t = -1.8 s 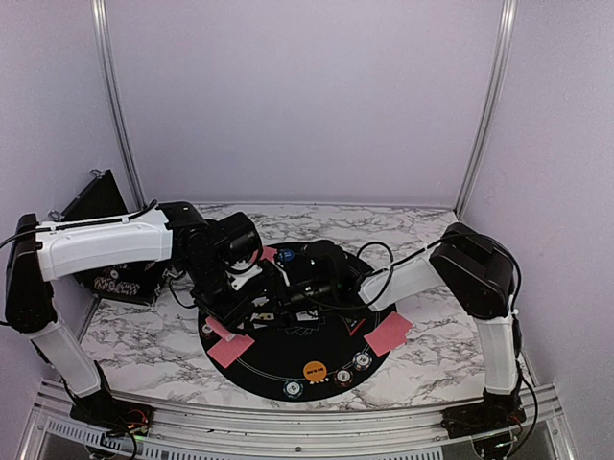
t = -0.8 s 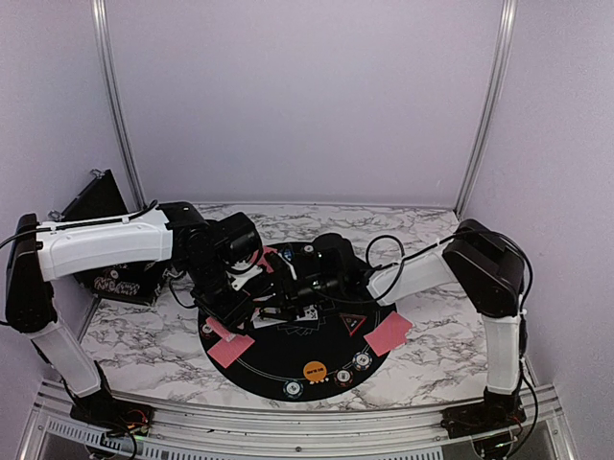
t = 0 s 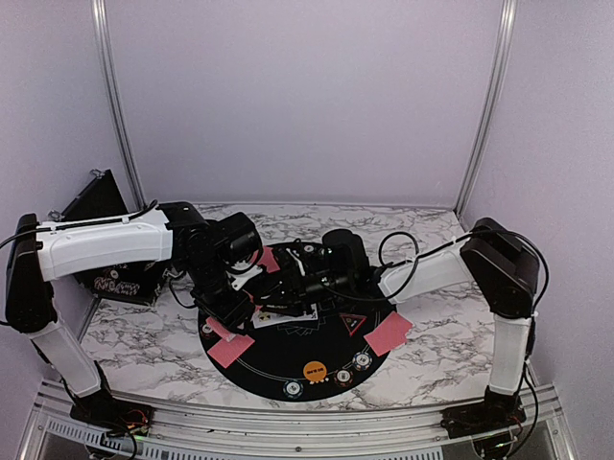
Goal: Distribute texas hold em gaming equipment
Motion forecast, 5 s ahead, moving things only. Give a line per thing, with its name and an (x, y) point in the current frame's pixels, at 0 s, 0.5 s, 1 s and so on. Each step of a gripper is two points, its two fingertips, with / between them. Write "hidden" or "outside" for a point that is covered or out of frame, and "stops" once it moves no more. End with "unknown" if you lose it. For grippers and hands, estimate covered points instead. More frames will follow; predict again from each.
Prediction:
red-backed playing card: (246, 305) (246, 305) (246, 304) (246, 304) (249, 302) (257, 295) (274, 285) (282, 281) (277, 285) (272, 289) (264, 291)
robot's right gripper: (256, 300)/(261, 307) (258, 302)/(261, 307) (259, 302)/(261, 305) (259, 304)/(260, 305) (262, 304)/(262, 304) (272, 291)/(272, 291) (292, 280)/(292, 280) (315, 270)/(315, 270) (315, 273)/(315, 273) (295, 286)/(295, 286) (283, 287)/(283, 287)

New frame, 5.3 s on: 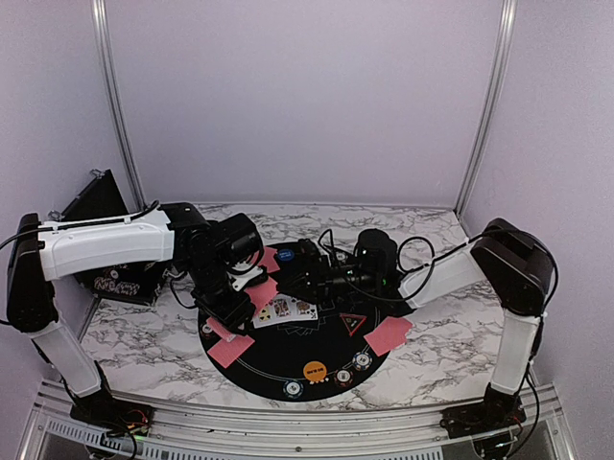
robot's right gripper: (278, 289)/(278, 289) (273, 290)/(273, 290) (271, 292)/(271, 292) (266, 298)/(266, 298) (265, 301)/(266, 304) (266, 295)/(272, 301) (292, 286)/(303, 292) (338, 303)/(366, 299) (340, 324)/(370, 313) (342, 325)/(365, 315) (344, 327)/(368, 318)

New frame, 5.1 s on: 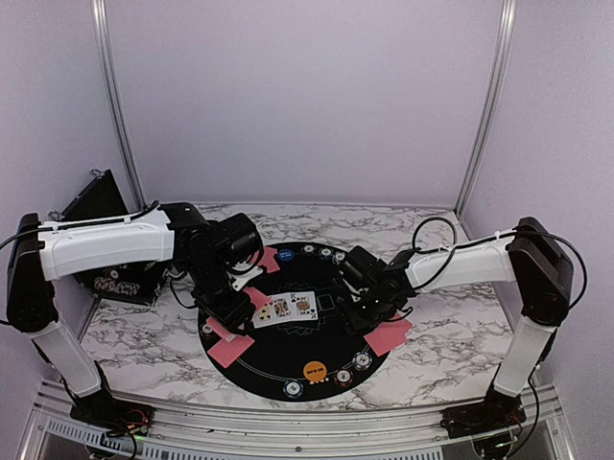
robot's right gripper: (344, 327)/(368, 318) (345, 326)/(366, 319) (331, 308)/(352, 300) (296, 276)/(315, 269) (296, 274)/(314, 267) (298, 272)/(317, 266) (294, 272)/(315, 265) (296, 272)/(321, 265) (297, 267)/(321, 264) (288, 294)/(301, 302) (275, 294)/(281, 303)

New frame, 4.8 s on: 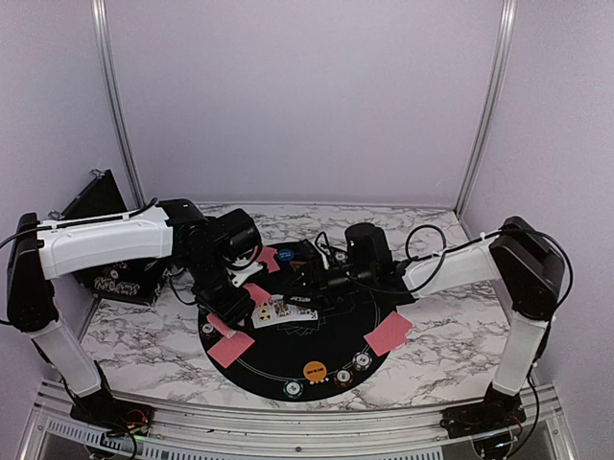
red-backed playing card: (250, 298) (250, 299) (250, 299) (252, 297) (267, 292) (310, 288) (325, 299) (324, 302) (317, 304) stops
robot's right gripper: (277, 291)/(284, 301) (267, 295)/(273, 305) (262, 297)/(265, 303) (263, 299)/(263, 299) (277, 286)/(277, 286) (328, 281)/(328, 281) (339, 292)/(339, 292) (338, 296)/(338, 296) (329, 299)/(332, 298) (329, 295)/(342, 292) (325, 274)/(339, 277)

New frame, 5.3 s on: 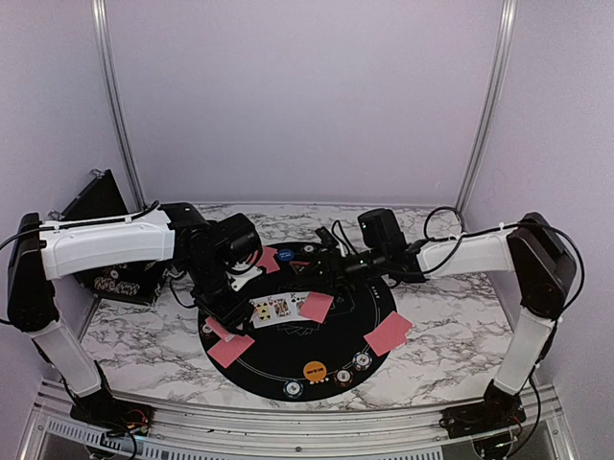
robot's right gripper: (296, 280)/(307, 289) (273, 289)/(282, 301) (259, 301)/(267, 314) (248, 304)/(256, 318) (240, 306)/(248, 319) (241, 312)/(249, 322) (243, 309)/(251, 317) (247, 305)/(255, 314) (251, 302)/(259, 310) (257, 298)/(262, 304) (257, 299)/(260, 303)

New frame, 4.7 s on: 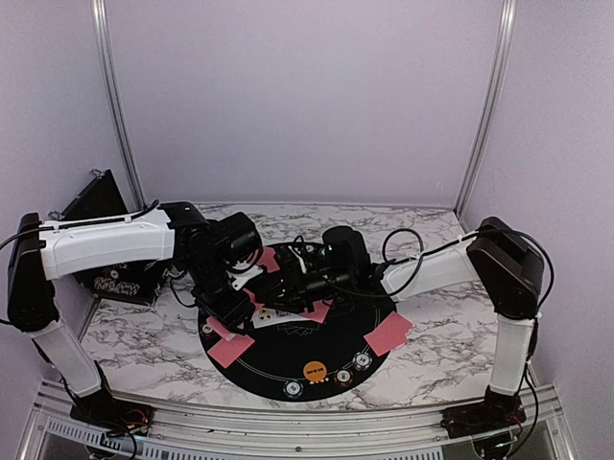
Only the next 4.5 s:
red-backed playing card: (247, 303) (248, 302) (271, 296) (322, 286) (331, 301) (333, 306) stops
deck of red-backed cards: (234, 319) (234, 319) (234, 319) (234, 319) (234, 319) (234, 319) (253, 329) (272, 339) (282, 344) (283, 345)
robot's left gripper: (225, 316)/(245, 332) (225, 316)/(245, 332) (225, 316)/(245, 332) (225, 316)/(245, 332) (225, 316)/(245, 332) (225, 316)/(245, 332) (238, 322)/(259, 337) (269, 336)/(290, 351) (270, 339)/(294, 356) (268, 325)/(301, 348)
robot's right gripper: (258, 298)/(262, 303) (258, 301)/(259, 304) (277, 290)/(277, 290) (336, 280)/(336, 280) (347, 293)/(347, 293) (348, 290)/(356, 293) (351, 258)/(376, 260) (363, 228)/(390, 232) (367, 221)/(394, 225) (372, 215)/(399, 219)

